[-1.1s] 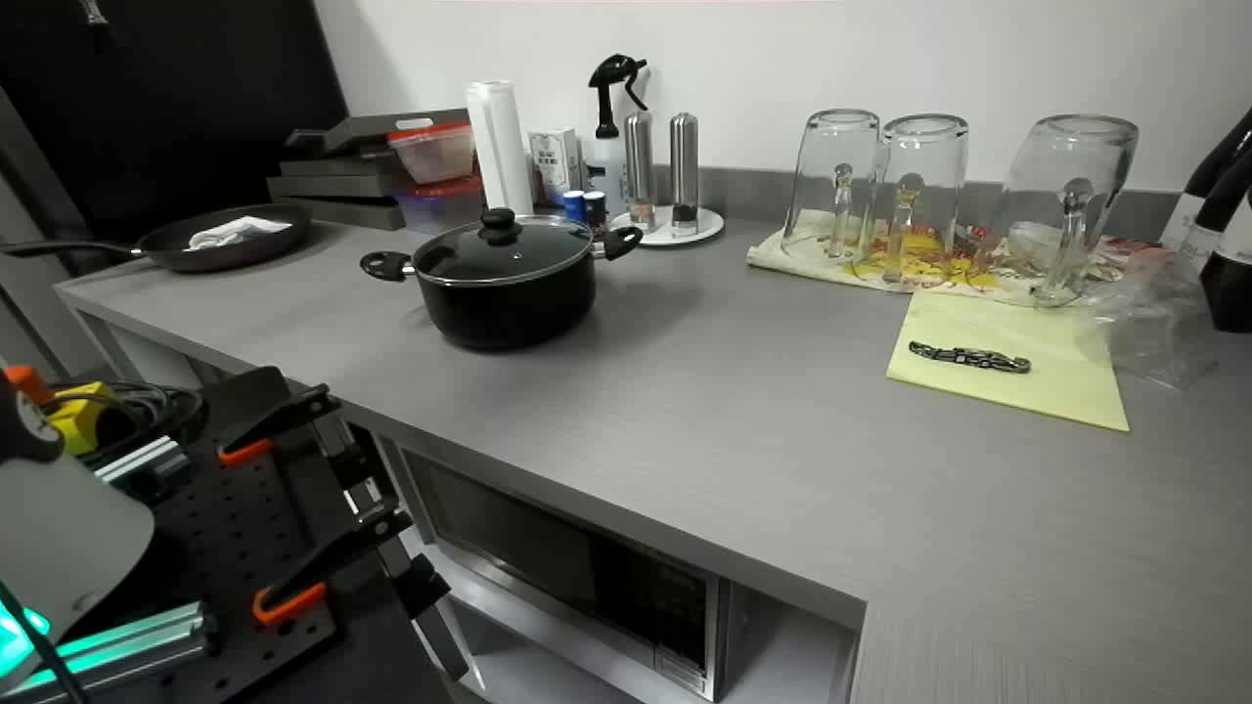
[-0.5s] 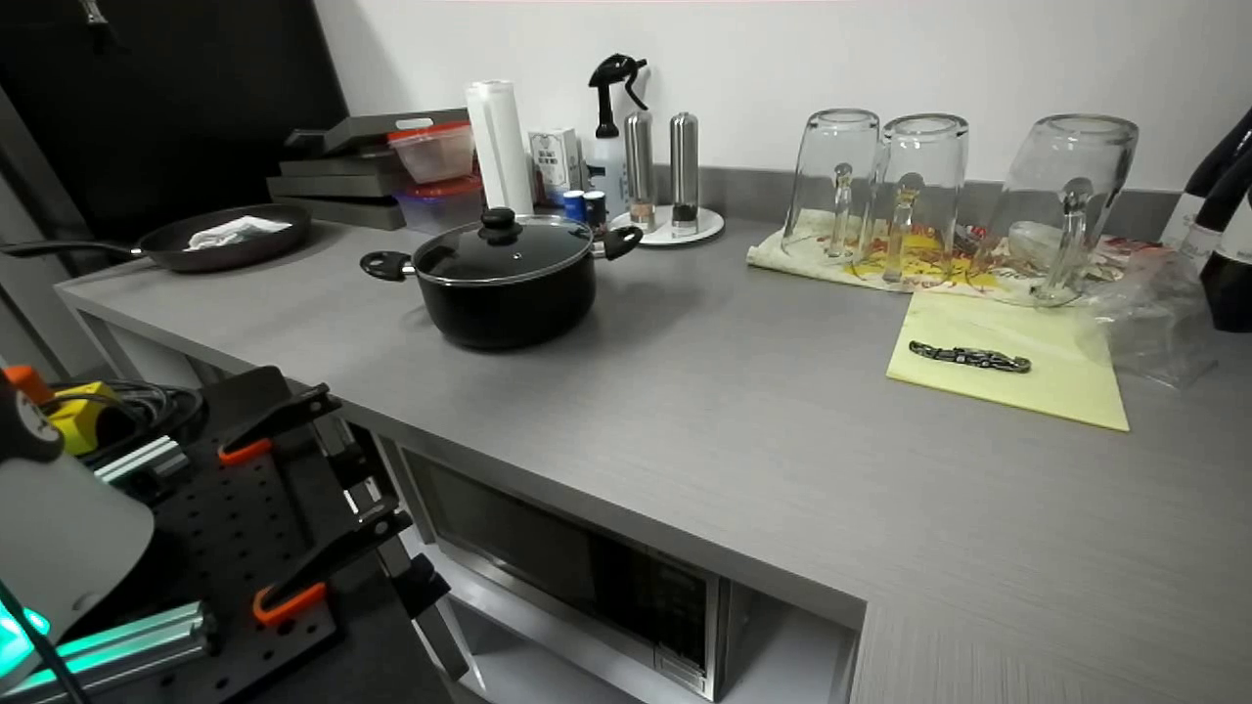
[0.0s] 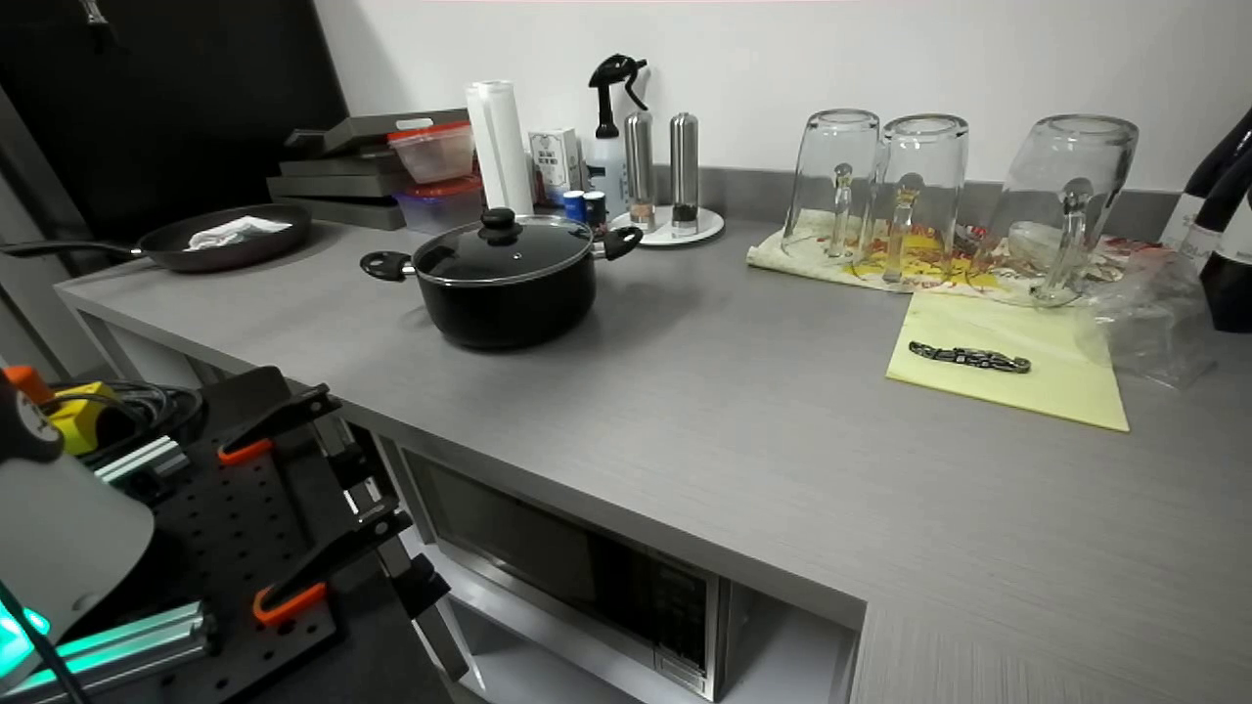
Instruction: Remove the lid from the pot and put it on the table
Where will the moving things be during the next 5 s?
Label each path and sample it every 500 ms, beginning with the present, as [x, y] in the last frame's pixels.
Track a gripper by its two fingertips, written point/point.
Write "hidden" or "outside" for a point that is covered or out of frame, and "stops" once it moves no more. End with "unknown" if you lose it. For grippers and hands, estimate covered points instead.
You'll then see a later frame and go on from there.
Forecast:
glass pot lid with black knob: [503, 248] [503, 248] [503, 248] [503, 248] [503, 248] [503, 248] [503, 248] [504, 247] [528, 220] [564, 198] [624, 218]
gripper: outside outside [510, 88]/[465, 73] [525, 181]/[481, 169] [528, 209]/[482, 198] [522, 219]/[476, 208] [516, 230]/[482, 221] [514, 227]/[490, 221] [525, 196]/[500, 192] [569, 163]/[544, 160] [629, 184]/[605, 176]

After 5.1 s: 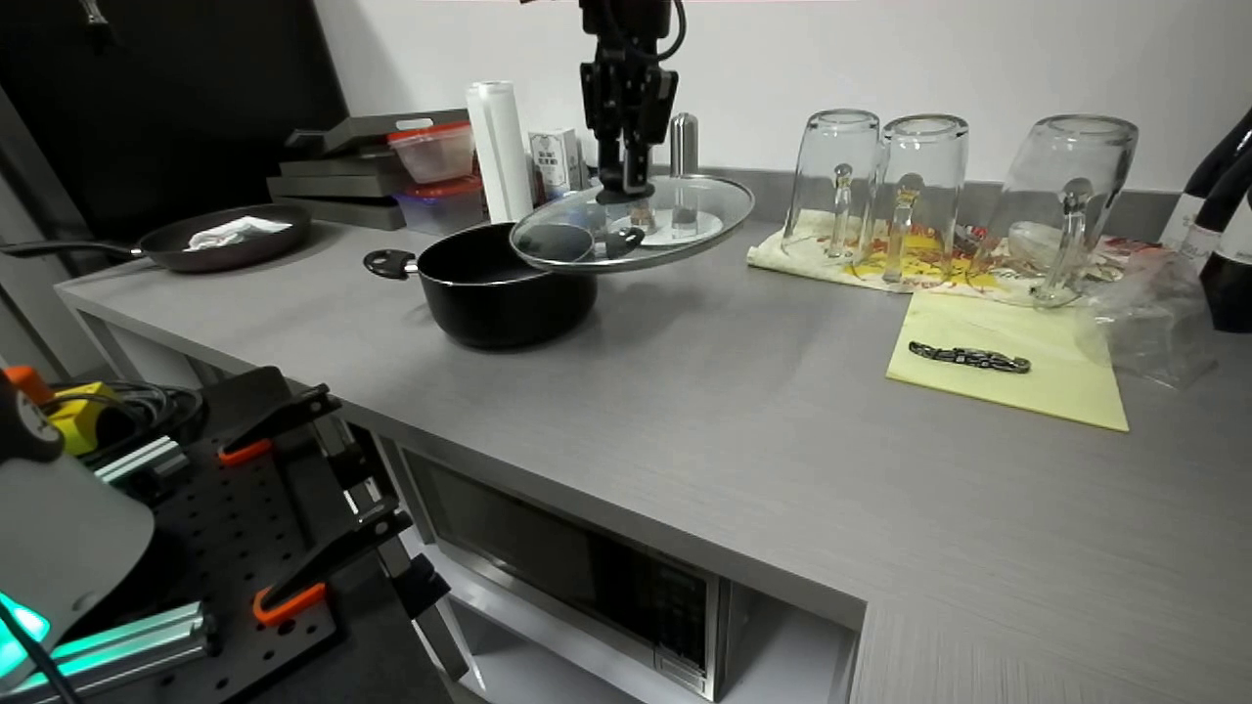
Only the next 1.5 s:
glass pot lid with black knob: [632, 221] [667, 305] [674, 342] [678, 375]
gripper: [635, 192]/[612, 182] [669, 281]/[652, 262] [674, 346]/[660, 325] [680, 357]/[666, 336]

